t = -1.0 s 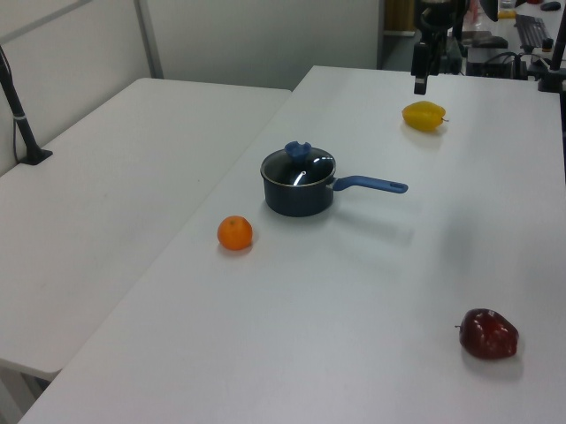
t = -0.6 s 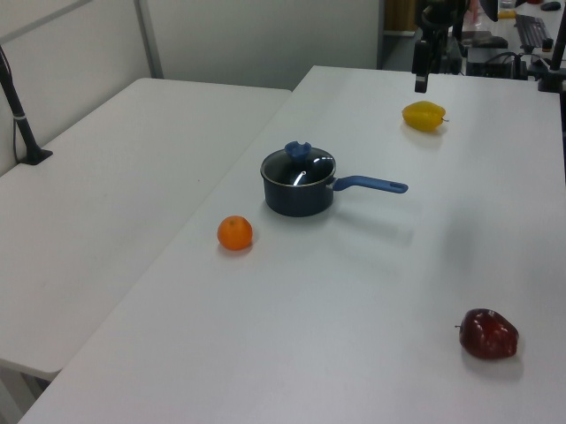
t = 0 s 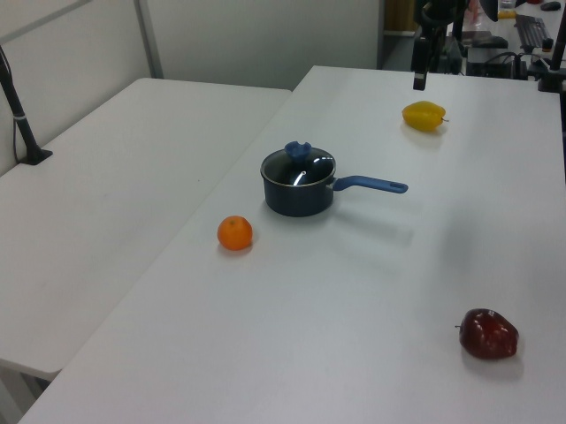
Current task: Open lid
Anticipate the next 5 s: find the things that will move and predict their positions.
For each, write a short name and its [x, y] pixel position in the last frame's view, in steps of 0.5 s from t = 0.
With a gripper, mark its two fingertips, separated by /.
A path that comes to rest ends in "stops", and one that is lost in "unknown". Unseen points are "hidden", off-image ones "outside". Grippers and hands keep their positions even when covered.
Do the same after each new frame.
glass lid with blue knob: [298, 164] [298, 164] [298, 164] [298, 164] [298, 164] [298, 164] [298, 164] [298, 164] [302, 153] [339, 140] [392, 149]
gripper: [429, 77]/[417, 94] [369, 81]/[358, 97] [322, 109]/[310, 126] [305, 133]/[293, 151] [304, 142]/[294, 159] [302, 145]/[293, 160] [301, 147]/[293, 161] [300, 149]/[293, 161] [299, 135]/[292, 146] [344, 119]/[335, 129] [400, 138]/[390, 148]

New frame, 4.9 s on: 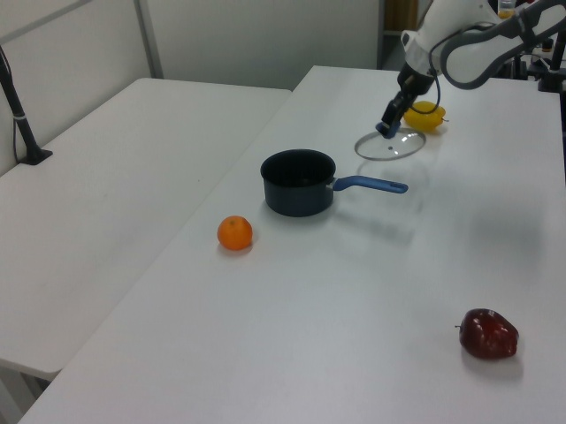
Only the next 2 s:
glass lid with blue knob: [390, 142] [397, 167] [392, 172] [387, 177] [387, 177]
gripper: [391, 127]/[381, 136] [399, 153]/[389, 163] [393, 163]/[383, 174] [394, 140]/[379, 155] [411, 93]/[397, 109]

